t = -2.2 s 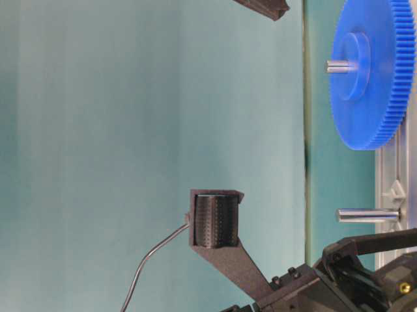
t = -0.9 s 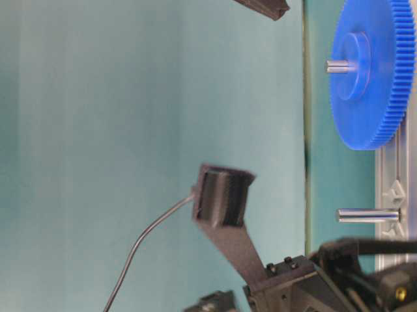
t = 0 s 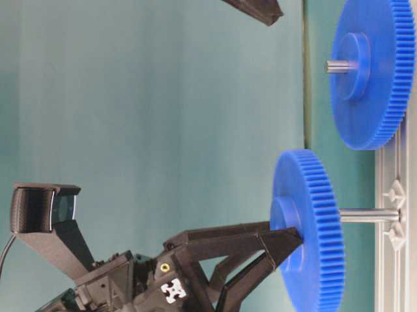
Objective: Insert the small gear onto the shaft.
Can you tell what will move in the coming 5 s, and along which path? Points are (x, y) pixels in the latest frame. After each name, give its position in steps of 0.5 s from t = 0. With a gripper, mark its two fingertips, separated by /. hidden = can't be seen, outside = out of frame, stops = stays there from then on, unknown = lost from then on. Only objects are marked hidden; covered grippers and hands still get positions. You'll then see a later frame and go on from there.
small blue gear: (308, 233) (327, 218) (341, 206) (339, 208) (340, 217) (347, 218) (345, 218) (362, 217) (371, 217) (375, 217) (381, 216)
right black gripper: (300, 237)/(288, 227) (322, 217)/(306, 210) (338, 201)/(319, 198) (336, 206)/(318, 203) (337, 216)/(320, 212) (344, 218)/(327, 214) (341, 219)/(325, 214) (343, 235)/(319, 228) (314, 243)/(291, 235) (324, 258)/(300, 249) (389, 287)/(357, 278)
left black gripper: (280, 16)/(273, 23) (271, 18)/(264, 25) (263, 20)/(256, 26) (261, 18)/(253, 25) (260, 19)/(253, 25) (260, 19)/(253, 25) (259, 19)/(252, 25) (259, 19)/(252, 25) (259, 18)/(251, 25) (255, 17)/(248, 24) (249, 16)/(241, 23)

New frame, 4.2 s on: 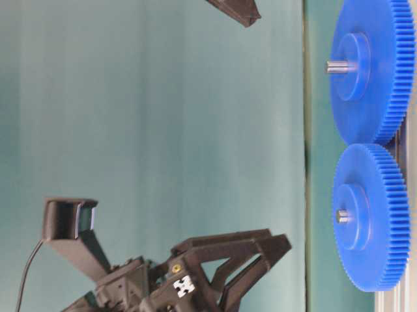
small blue gear: (371, 217) (378, 216) (383, 216) stops
right black gripper: (290, 242)/(270, 235) (355, 271)/(327, 263) (414, 298)/(379, 289) outside outside outside outside outside outside outside outside
left black gripper: (258, 18)/(251, 25) (252, 17)/(245, 23) (247, 16)/(239, 22) outside outside outside outside outside outside outside outside

